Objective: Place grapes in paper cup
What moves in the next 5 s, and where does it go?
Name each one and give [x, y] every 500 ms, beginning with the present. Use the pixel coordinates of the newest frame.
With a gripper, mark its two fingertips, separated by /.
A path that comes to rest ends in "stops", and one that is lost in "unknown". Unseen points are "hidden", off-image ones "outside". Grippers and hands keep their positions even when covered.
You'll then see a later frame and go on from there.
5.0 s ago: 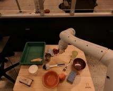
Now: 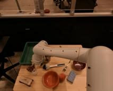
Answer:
bunch of red grapes: [31, 69] [31, 68] [31, 68] [31, 68] [31, 68] [31, 67] [31, 67] [31, 67] [31, 67] [30, 67] [28, 67]
robot's right gripper: [35, 69]/[33, 66] [35, 69]/[33, 66] [35, 68]/[33, 66] [35, 68]/[33, 66] [34, 68]/[33, 66] [34, 68]/[33, 66] [34, 68]/[33, 65] [35, 67]/[33, 65] [35, 67]/[33, 65] [34, 66]/[33, 66] [32, 66]/[31, 66]

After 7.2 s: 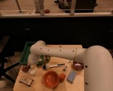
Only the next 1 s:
robot's right gripper: [30, 68]/[29, 68] [30, 69]/[29, 68] [32, 71]/[28, 65]

